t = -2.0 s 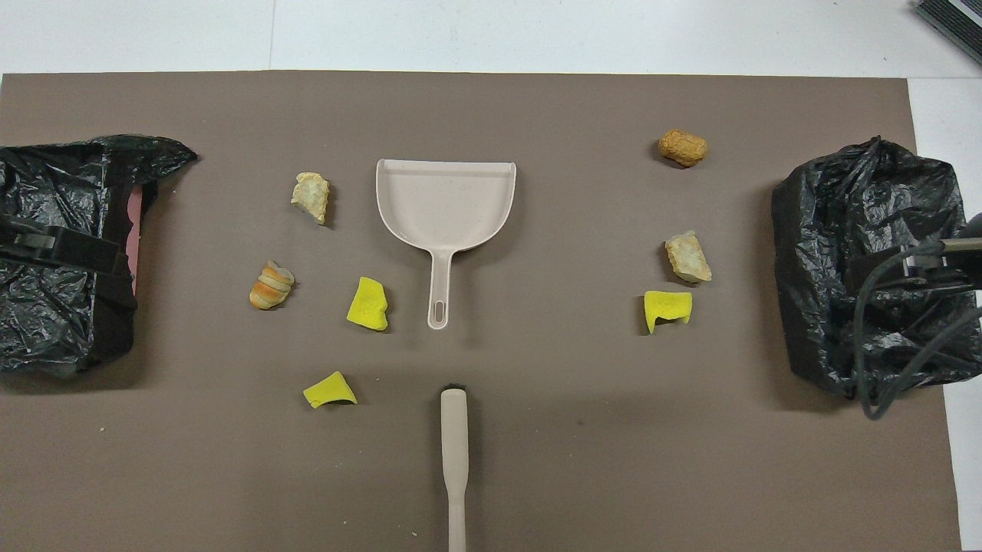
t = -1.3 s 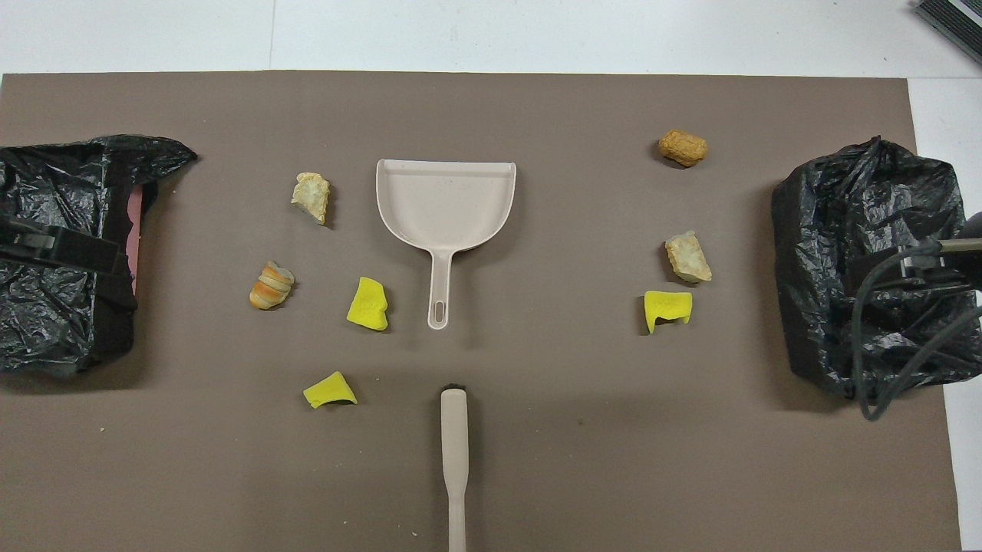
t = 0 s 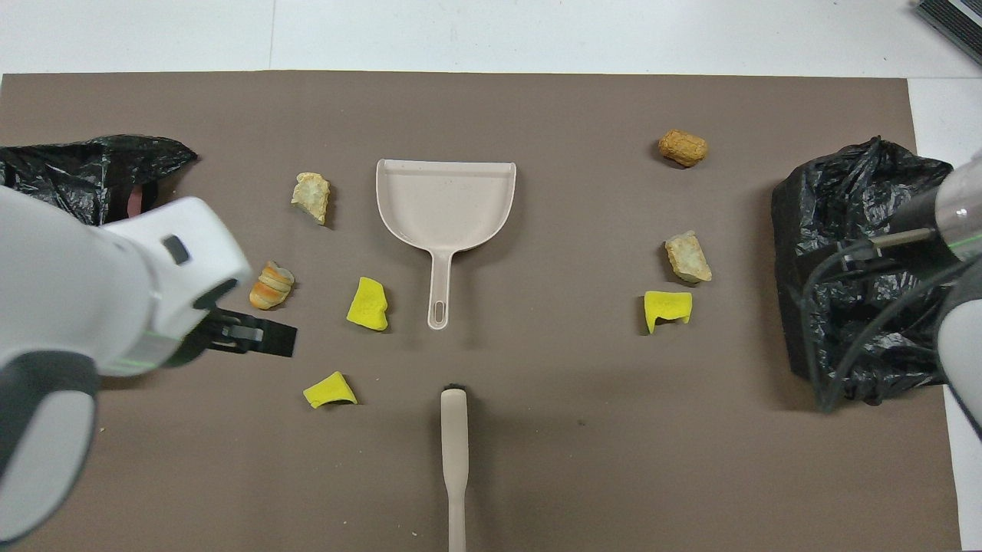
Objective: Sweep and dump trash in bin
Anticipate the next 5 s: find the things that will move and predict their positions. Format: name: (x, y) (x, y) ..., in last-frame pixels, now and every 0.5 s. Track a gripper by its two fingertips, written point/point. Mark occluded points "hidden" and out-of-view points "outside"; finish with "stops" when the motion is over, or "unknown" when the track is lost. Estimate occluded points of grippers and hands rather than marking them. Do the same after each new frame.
beige dustpan: (445, 218) (445, 218) (445, 218) (445, 218) (445, 218) (457, 204) (460, 197) (475, 227) (497, 272) (495, 294) (490, 305)
beige hand brush: (454, 469) (454, 469) (454, 469) (457, 469) (465, 469) (407, 449) (280, 339) (247, 276) (237, 222) (235, 207) (312, 249)
pale bread chunk: (311, 196) (311, 196) (311, 196) (311, 196) (311, 196) (311, 196) (311, 196) (311, 196) (311, 196) (311, 196) (363, 233)
robot's left gripper: (370, 396)/(292, 386) (461, 470)/(395, 460) (493, 542)/(434, 532) (480, 545)/(442, 539) (465, 542)/(448, 539) (392, 524)/(373, 521) (273, 409)/(254, 405) (241, 317)/(223, 311) (214, 264)/(198, 257) (219, 262)/(205, 253) (285, 302)/(271, 292)
robot's right gripper: (800, 239)/(727, 254) (647, 216)/(583, 226) (522, 246)/(464, 246) (481, 257)/(430, 256) (458, 274)/(423, 276) (469, 261)/(450, 260) (500, 246)/(481, 252) (538, 288)/(523, 304) (572, 281)/(567, 300) (568, 296)/(565, 315) (563, 298)/(561, 317)

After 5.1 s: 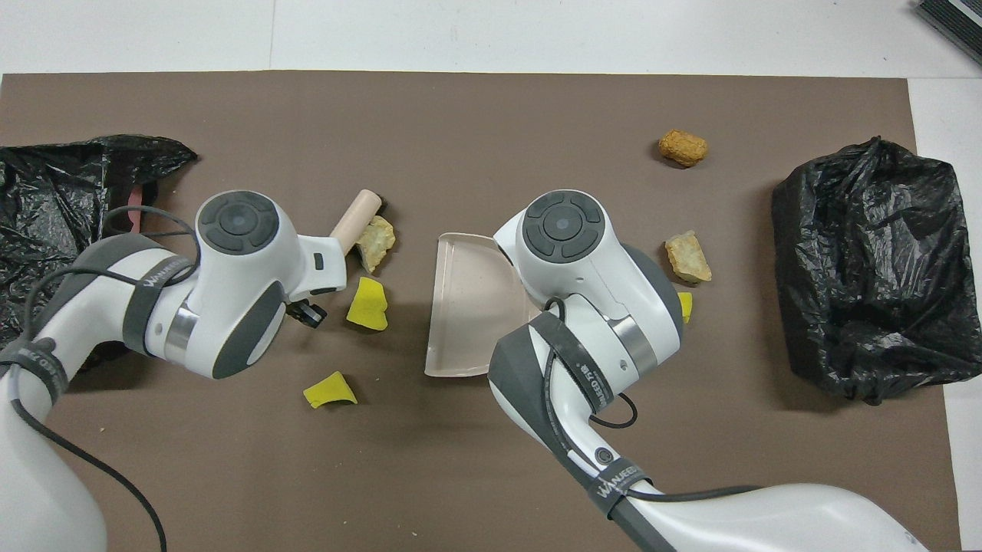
beige hand brush: (328, 258) (380, 295) (419, 327) (359, 328) (249, 329) (248, 343) (336, 364) (380, 381) (389, 381) (402, 380) (455, 391)
pale bread chunk: (374, 241) (425, 281) (464, 317) (462, 314) (457, 307) (456, 305) (455, 305) (451, 303) (450, 302) (450, 301) (460, 296)
small striped croissant: hidden hidden (272, 285) (272, 285) (272, 285) (284, 286) (363, 301) (404, 313) (410, 314) (417, 313) (432, 311)
yellow sponge scrap: (368, 305) (382, 321) (400, 343) (399, 343) (399, 343) (399, 343) (405, 345) (449, 354) (459, 351) (463, 351) (487, 338)
robot's left gripper: (300, 312)/(287, 302) (383, 378)/(370, 368) (377, 371)/(360, 365) (243, 366)/(223, 364) (223, 379)/(203, 380) (249, 395)/(230, 396) (346, 416)/(328, 417) (397, 440)/(379, 440) (408, 442)/(391, 443) (449, 444)/(431, 445) (460, 451)/(442, 452)

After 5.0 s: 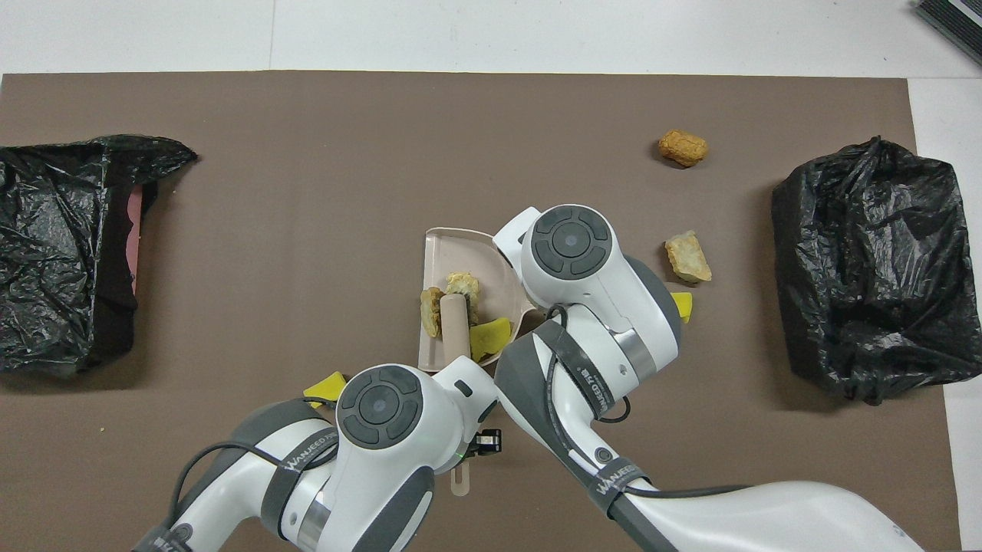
beige dustpan: (479, 301) (474, 297) (477, 313) (479, 320) (477, 322) (477, 318) (477, 313) (482, 307) (483, 305) (647, 262) (735, 255)
beige hand brush: (457, 391) (368, 446) (319, 477) (315, 474) (348, 398) (391, 389) (433, 386) (412, 389) (411, 389) (451, 457) (474, 479)
pale bread chunk: (460, 296) (457, 294) (460, 311) (462, 317) (460, 319) (473, 306) (488, 292) (491, 284) (493, 282) (663, 236) (750, 229)
small striped croissant: (433, 311) (430, 310) (434, 333) (437, 340) (436, 342) (448, 327) (462, 309) (465, 298) (466, 296) (631, 253) (718, 246)
yellow sponge scrap: (488, 337) (482, 336) (491, 349) (493, 356) (491, 356) (490, 352) (489, 347) (493, 336) (494, 334) (664, 297) (751, 294)
yellow sponge scrap: (330, 391) hidden (330, 391) (330, 391) (362, 373) (404, 350) (446, 330) (451, 325) (451, 325) (612, 286) (697, 281)
robot's left gripper: (458, 452)/(440, 452) (398, 505)/(379, 513) (372, 514)/(357, 529) (373, 484)/(360, 499) (399, 428)/(388, 442) (441, 405)/(428, 416) (484, 433)/(468, 441) (440, 441)/(423, 447) (427, 447)/(408, 450) (456, 522)/(438, 523) outside
robot's right gripper: (551, 290)/(550, 309) (550, 289)/(549, 308) (552, 293)/(554, 312) (552, 297)/(555, 316) (551, 298)/(553, 316) (549, 296)/(551, 315) (550, 295)/(551, 314) (558, 291)/(558, 310) (614, 267)/(614, 287) (738, 244)/(741, 265) (883, 243)/(887, 265)

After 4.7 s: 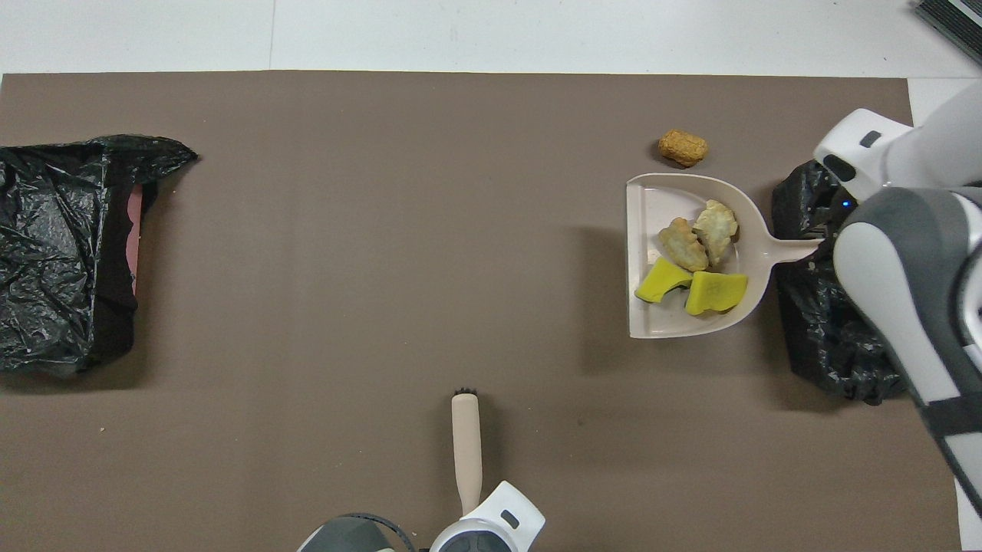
beige dustpan: (700, 255) (765, 256) (953, 291) (970, 269) (974, 278) (969, 283) (913, 271) (839, 256) (726, 235) (645, 220) (532, 232)
pale bread chunk: (715, 228) (779, 230) (965, 260) (968, 241) (886, 252) (850, 258) hidden hidden hidden hidden (850, 258)
small striped croissant: (683, 245) (747, 247) (936, 282) (951, 257) (902, 215) (881, 196) (881, 196) (881, 196) hidden (881, 196) (881, 196)
yellow sponge scrap: (717, 291) (781, 296) (967, 329) hidden (875, 347) stops
yellow sponge scrap: (663, 279) (726, 282) (910, 314) (936, 291) (899, 312) (880, 321) hidden (878, 320) hidden hidden (878, 320)
robot's left gripper: (480, 550)/(462, 550) outside outside (508, 497)/(447, 497) (395, 356)/(333, 351) (274, 295)/(203, 282) (160, 273)/(76, 250) (124, 257)/(39, 237) (112, 251)/(26, 232) stops
robot's right gripper: (800, 240)/(803, 262) (976, 260)/(980, 283) outside outside outside outside outside (902, 285)/(889, 304) (751, 287)/(732, 298) (596, 289)/(576, 292) (495, 305)/(476, 305)

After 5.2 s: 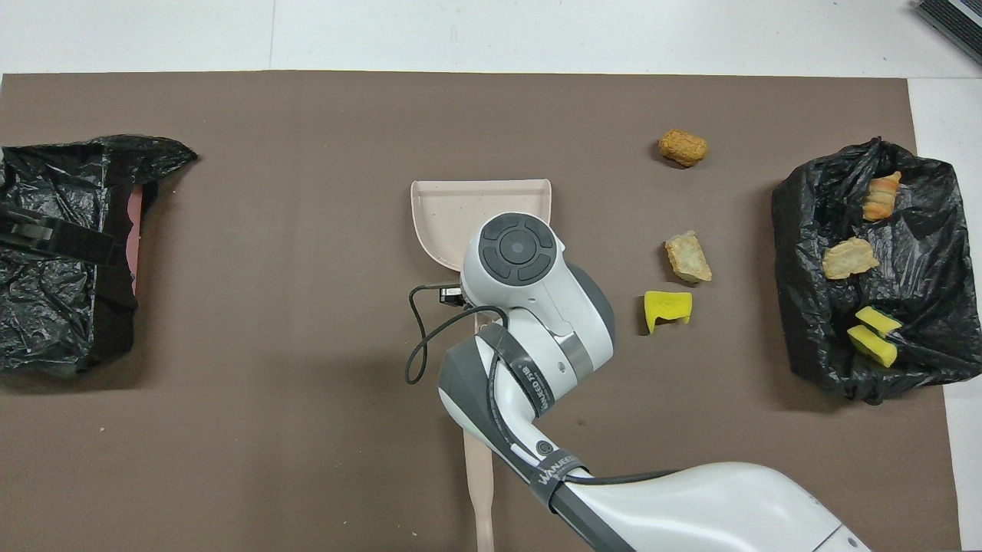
beige dustpan: (482, 238) (482, 238) (482, 238) (482, 238) (482, 238) (482, 238) (477, 236) (465, 232) (453, 248) (459, 272) (480, 306)
beige hand brush: (479, 481) (479, 481) (479, 481) (479, 481) (479, 481) (479, 481) (482, 479) (490, 473) (575, 410) (665, 325) (740, 211)
robot's left gripper: (108, 253)/(22, 236) (142, 257)/(57, 239) (323, 256)/(248, 242) (429, 269)/(366, 261) (470, 303)/(413, 296) (494, 303)/(437, 298) (495, 309)/(454, 306) (453, 294)/(435, 287) (395, 288)/(384, 272) (398, 310)/(391, 293) (412, 334)/(406, 316)
robot's right gripper: (497, 297)/(475, 298) (527, 299)/(465, 299) (547, 386)/(479, 389) (527, 492)/(459, 496) (512, 533)/(451, 537) (508, 535)/(452, 539) (499, 544)/(462, 547) (493, 533)/(476, 534) (580, 467)/(562, 464) (702, 340)/(684, 342) (766, 242)/(749, 248)

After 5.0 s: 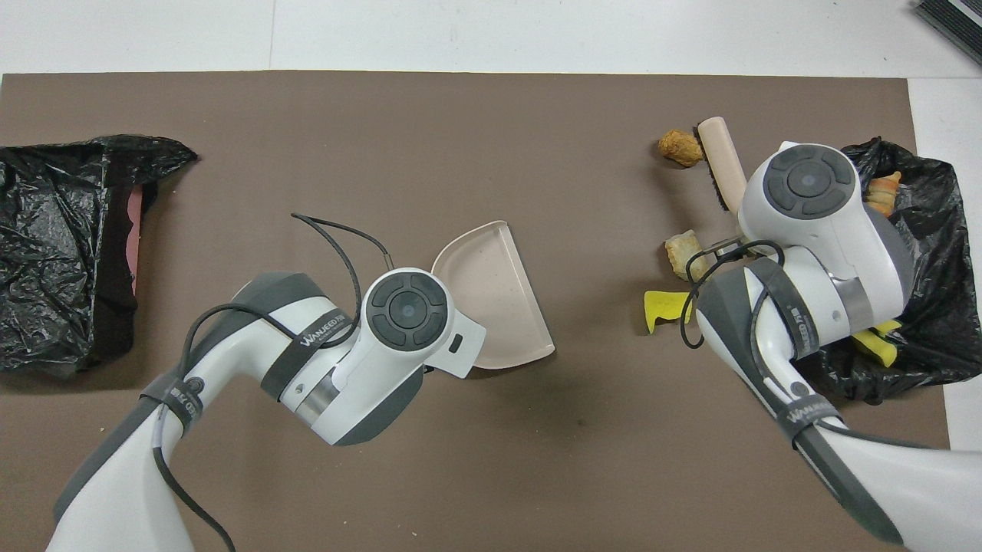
beige hand brush: (743, 207) (741, 160) (712, 175) (697, 193) (694, 214) (653, 238) (597, 268) (529, 325) (616, 304) (694, 296) (693, 328)
golden brown nugget: (683, 147) (683, 147) (663, 159) (624, 195) (606, 210) (585, 221) (546, 244) (476, 300) (462, 308) stops
tan bread chunk: (687, 256) (687, 256) (687, 256) hidden (687, 256) hidden (687, 256) (687, 256) hidden (687, 256) (664, 250)
robot's right gripper: (767, 239)/(750, 246) (765, 190)/(750, 198) (739, 197)/(727, 208) (699, 236)/(687, 248) (746, 235)/(733, 245) (696, 253)/(684, 262) (600, 317)/(586, 325) (549, 359)/(535, 366) (634, 348)/(618, 349) (735, 351)/(717, 350) (725, 374)/(709, 375)

